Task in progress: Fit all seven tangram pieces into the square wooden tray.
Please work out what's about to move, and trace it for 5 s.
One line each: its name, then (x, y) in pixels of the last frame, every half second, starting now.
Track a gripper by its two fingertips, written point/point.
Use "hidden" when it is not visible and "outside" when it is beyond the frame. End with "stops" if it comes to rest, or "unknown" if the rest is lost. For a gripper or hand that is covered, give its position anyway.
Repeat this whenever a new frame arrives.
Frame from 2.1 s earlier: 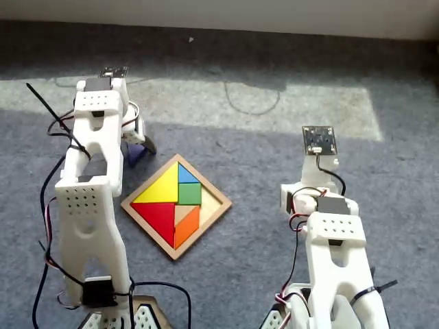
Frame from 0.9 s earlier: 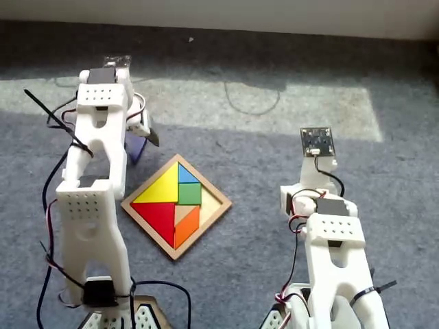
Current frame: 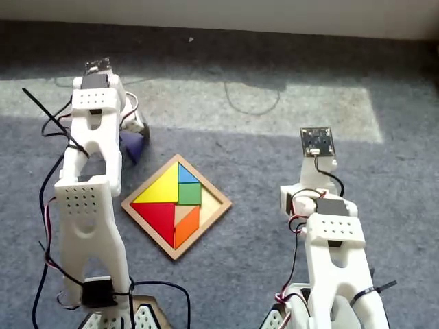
purple triangle tangram piece: (133, 144) (133, 145) (133, 159) (133, 168) (133, 168) (133, 168) (133, 168) (133, 168) (133, 168) (132, 167) (130, 166)
left gripper: (121, 146)/(148, 141) (121, 149)/(147, 141) (119, 145)/(143, 143) (111, 140)/(135, 144) (99, 136)/(122, 146) (97, 140)/(117, 158) (103, 149)/(122, 168) (115, 155)/(134, 174) (118, 156)/(137, 176) (121, 158)/(136, 184) (119, 158)/(132, 184)

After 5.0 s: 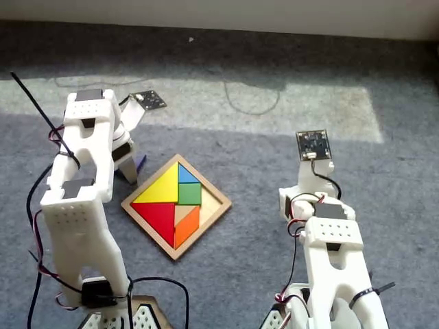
purple triangle tangram piece: (130, 166) (127, 171) (127, 171) (124, 172) (121, 172) (135, 182) (153, 192) (171, 199) (189, 205) (203, 209) (207, 210)
left gripper: (119, 158)/(132, 184) (118, 160)/(128, 181) (117, 156)/(132, 177) (118, 160)/(132, 181) (118, 165)/(132, 184) (133, 177)/(148, 196) (152, 189)/(166, 206) (165, 194)/(180, 207) (178, 198)/(194, 208) (183, 199)/(200, 205) (184, 199)/(199, 206)

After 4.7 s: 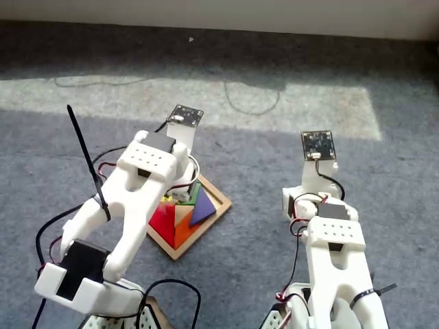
left gripper: (173, 191)/(189, 198) (192, 205)/(205, 212) (194, 197)/(207, 203) (199, 208)/(211, 214) (197, 209)/(209, 214) (198, 208)/(209, 213) (200, 209)/(211, 214) (203, 210)/(214, 215) (190, 207)/(200, 212) (164, 201)/(175, 204) (143, 185)/(152, 185)
right gripper: (303, 209)/(312, 209) (303, 209)/(312, 209) (303, 209)/(312, 209) (303, 209)/(312, 209) (303, 209)/(312, 209) (303, 209)/(312, 209) (303, 209)/(312, 209) (303, 209)/(312, 209) (303, 209)/(312, 209) (303, 208)/(312, 208) (300, 199)/(308, 199)

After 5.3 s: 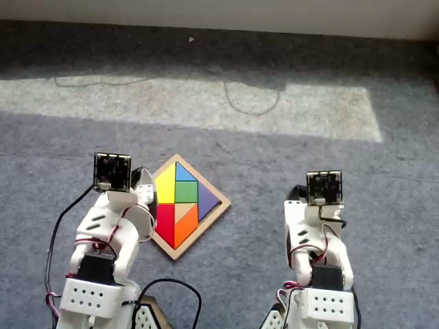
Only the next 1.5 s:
left gripper: (136, 169)/(143, 167) (95, 164)/(101, 161) (98, 204)/(106, 202) (103, 235)/(112, 233)
right gripper: (295, 187)/(301, 186) (282, 168)/(287, 166) (276, 212)/(283, 210) (279, 238)/(287, 236)

